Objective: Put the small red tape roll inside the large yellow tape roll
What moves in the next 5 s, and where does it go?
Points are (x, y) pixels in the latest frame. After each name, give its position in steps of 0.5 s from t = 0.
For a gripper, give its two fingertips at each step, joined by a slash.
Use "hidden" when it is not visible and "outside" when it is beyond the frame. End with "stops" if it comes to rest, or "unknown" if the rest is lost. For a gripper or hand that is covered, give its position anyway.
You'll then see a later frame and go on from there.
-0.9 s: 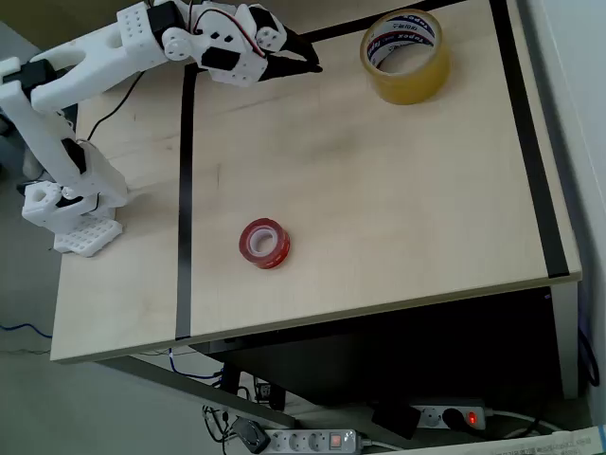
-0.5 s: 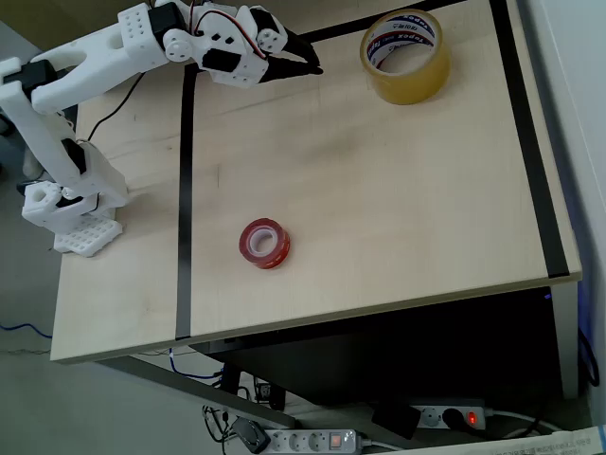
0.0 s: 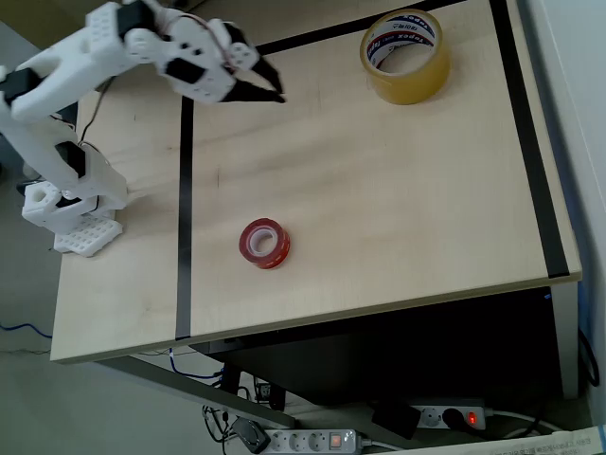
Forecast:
small red tape roll: (264, 244) (264, 244) (264, 244) (264, 244) (264, 244) (246, 241) (242, 174) (271, 76) (313, 0) (365, 11) (401, 45)
gripper: (283, 93)/(283, 93) (212, 138)/(215, 135) (191, 204)/(204, 197) (200, 234)/(226, 224) (222, 247)/(249, 239) (225, 249)/(232, 247) (229, 215)/(236, 212) (243, 65)/(245, 57) (307, 5)/outside (363, 23)/(366, 15) (380, 53)/(388, 35)

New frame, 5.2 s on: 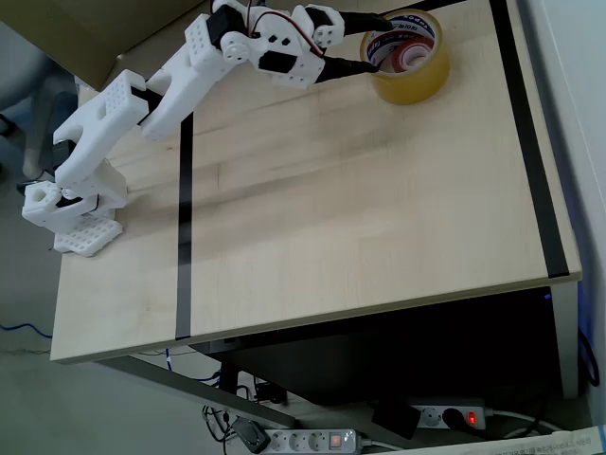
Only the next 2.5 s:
gripper: (377, 58)/(389, 31) (311, 96)/(311, 95) (233, 100)/(233, 100) (177, 150)/(177, 150) (203, 180)/(203, 180) (202, 181)/(202, 181)

